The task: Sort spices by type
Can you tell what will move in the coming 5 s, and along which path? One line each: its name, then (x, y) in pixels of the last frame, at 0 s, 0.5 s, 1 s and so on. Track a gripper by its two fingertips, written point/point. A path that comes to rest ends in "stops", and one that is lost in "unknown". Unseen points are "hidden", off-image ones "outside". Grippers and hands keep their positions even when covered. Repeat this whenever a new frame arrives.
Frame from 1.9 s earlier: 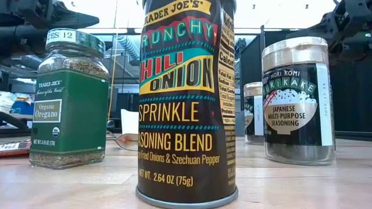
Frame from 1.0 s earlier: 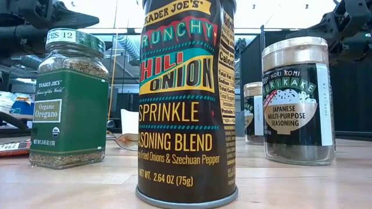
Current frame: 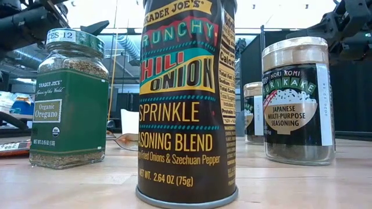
robot's left gripper: (109, 21)/outside (118, 3)/outside (104, 22)/outside (89, 47)/(78, 37) (82, 60)/(68, 46) (81, 85)/(64, 76) (81, 97)/(66, 90) (77, 102)/(67, 98) (88, 87)/(81, 78) (55, 12)/outside outside
robot's right gripper: (285, 40)/(278, 58) (288, 14)/(279, 37) outside/(291, 4) outside/(286, 17) outside/(284, 23) outside/(283, 25) outside/(283, 25) outside/(283, 26) outside/(283, 29) outside/(283, 29) (297, 2)/(282, 31)

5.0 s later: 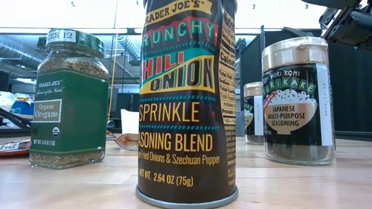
robot's right gripper: (297, 2)/(282, 31) (293, 6)/(280, 34) (291, 7)/(280, 35) (288, 12)/(279, 40) (288, 14)/(279, 41) (289, 13)/(279, 41) (289, 9)/(279, 36) outside outside outside outside

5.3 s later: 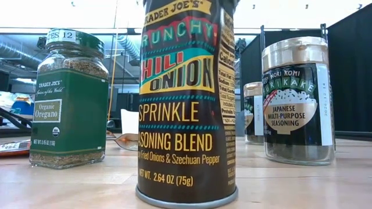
green-labeled oregano jar: (69, 99) (69, 99) (65, 99) (61, 99) stops
robot's right gripper: outside/(175, 30) (182, 1)/(172, 50) outside/(167, 44) outside outside outside outside outside outside outside outside

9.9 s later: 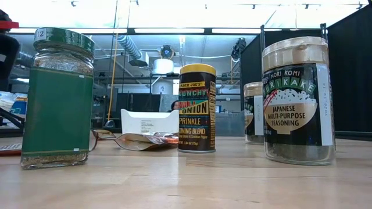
robot's right gripper: outside outside outside outside outside outside outside/(48, 13) (49, 32)/(75, 56) (54, 35)/(74, 57) (56, 36)/(72, 56) (57, 37)/(75, 57)

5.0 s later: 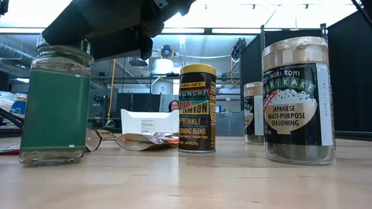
green-labeled oregano jar: (58, 99) (77, 59) (167, 19) hidden hidden hidden hidden hidden hidden hidden hidden
robot's right gripper: (57, 37)/(75, 57) (68, 2)/(84, 27) outside outside outside outside outside outside outside outside outside

